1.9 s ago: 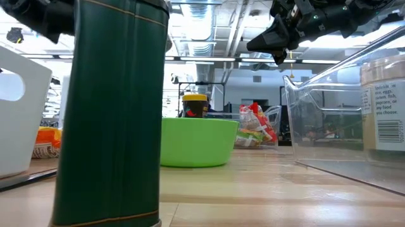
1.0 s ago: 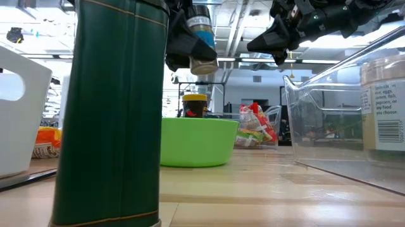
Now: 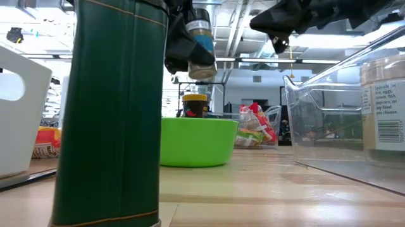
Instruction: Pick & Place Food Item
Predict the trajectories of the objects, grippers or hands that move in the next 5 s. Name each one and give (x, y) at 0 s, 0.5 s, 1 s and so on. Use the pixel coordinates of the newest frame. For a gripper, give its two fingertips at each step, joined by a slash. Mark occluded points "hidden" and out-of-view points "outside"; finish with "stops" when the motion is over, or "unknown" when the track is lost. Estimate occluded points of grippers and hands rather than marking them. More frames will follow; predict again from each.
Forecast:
thyme jar with black lid: (200, 44) (201, 38) (205, 40) (220, 49) (229, 56) (231, 58) (233, 56) (236, 53) stops
robot's left gripper: (214, 64)/(214, 54) (212, 61)/(212, 52) (213, 61)/(213, 52) (228, 67)/(229, 58) (237, 79)/(238, 72) (237, 80)/(237, 74) (240, 76)/(242, 69) (244, 72)/(245, 66) stops
robot's right gripper: (250, 26)/(249, 27) (247, 31)/(246, 32) (247, 31)/(246, 32) (248, 33)/(247, 35) (253, 44)/(252, 45) (255, 40)/(251, 50) (251, 21)/(244, 41) (244, 25)/(238, 44) (232, 34)/(227, 52) (234, 31)/(227, 48) (234, 30)/(228, 46)

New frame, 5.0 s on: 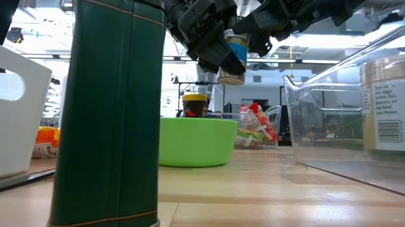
thyme jar with black lid: (234, 50) (235, 50) (236, 49) (237, 49) (241, 51) (262, 44) (305, 29) (325, 44) (339, 67) (343, 91) (339, 107)
robot's left gripper: (242, 73)/(243, 66) (243, 72)/(246, 64) (245, 71)/(247, 63) (244, 72)/(247, 63) (228, 72)/(230, 57) (208, 52)/(207, 36) (199, 21)/(196, 0) stops
robot's right gripper: (234, 30)/(228, 46) (233, 30)/(228, 46) (232, 29)/(228, 44) (232, 31)/(228, 44) (235, 35)/(231, 48) (253, 23)/(246, 38) outside/(287, 15) (320, 1)/(302, 26) (331, 28)/(311, 53) (328, 67)/(311, 84) (326, 78)/(309, 94)

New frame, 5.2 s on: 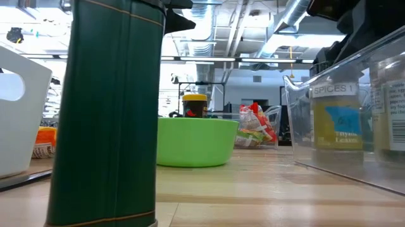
robot's left gripper: (197, 21)/(194, 0) (197, 21)/(194, 0) (197, 21)/(194, 0) (196, 21)/(194, 1) (178, 54)/(177, 42) (169, 65)/(166, 55) (164, 87)/(161, 80) (165, 88)/(163, 82) (179, 118)/(180, 118) (187, 124)/(187, 124) (191, 119)/(191, 119)
robot's right gripper: (328, 78)/(310, 95) (330, 79)/(311, 100) (326, 36)/(307, 65) (293, 3)/(282, 25) (272, 35)/(270, 46) (263, 53)/(265, 61) stops

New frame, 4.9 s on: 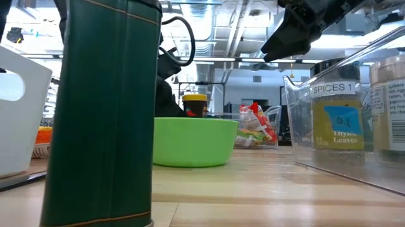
dark can with yellow lid: (195, 124) (195, 124) (195, 124) (195, 124) (195, 124) (195, 124) (195, 124) (195, 106) (188, 77) (180, 45) (188, 47)
robot's left gripper: (191, 119)/(191, 118) (191, 125)/(192, 124) (201, 136)/(204, 137) (198, 140)/(200, 142) (198, 140)/(200, 141) (198, 140)/(200, 141) (198, 140)/(200, 141) (201, 128)/(203, 127) (198, 63)/(200, 54) (189, 59)/(190, 46) (196, 64)/(198, 51)

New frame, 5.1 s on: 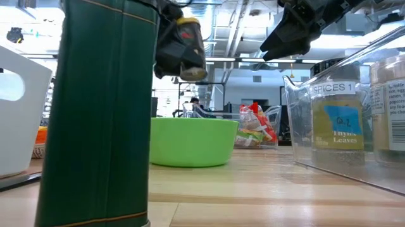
dark can with yellow lid: (191, 49) (219, 69) (228, 64) (227, 65) (226, 66) (225, 67) (225, 67) (225, 67) (225, 65) (226, 64) (229, 61)
tall dark green container: (98, 112) (95, 112) (90, 112) stops
robot's left gripper: (201, 70)/(203, 58) (224, 91)/(226, 83) (231, 86)/(233, 79) (231, 86)/(233, 79) (229, 89)/(230, 82) (229, 89)/(230, 82) (229, 89)/(230, 82) (229, 89)/(230, 82) (229, 88)/(230, 79) (230, 87)/(231, 78) (234, 83)/(235, 74)
robot's right gripper: (261, 51)/(264, 60) (263, 49)/(262, 58) (258, 38)/(257, 49) (252, 35)/(251, 48) (250, 33)/(249, 46) (251, 32)/(250, 46) (250, 31)/(250, 45) (250, 29)/(249, 45) (240, 34)/(237, 50) (229, 37)/(228, 52) (225, 39)/(226, 56)

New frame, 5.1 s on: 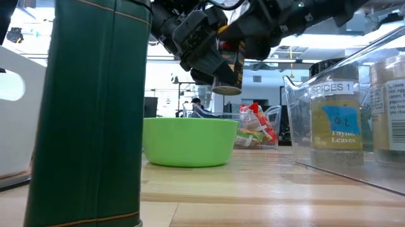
tall dark green container: (89, 112) (89, 112) (88, 112) (88, 112) (88, 112) (87, 112) (87, 112) (86, 112) (85, 112) (82, 112) (80, 112)
robot's left gripper: (234, 83)/(235, 74) (232, 85)/(233, 76) (233, 84)/(234, 75) (233, 84)/(234, 75) (234, 83)/(235, 74) (234, 84)/(235, 74) (232, 86)/(233, 74) (212, 65)/(210, 49) (199, 42)/(199, 30) (173, 35)/(173, 30) (153, 28)/(153, 26)

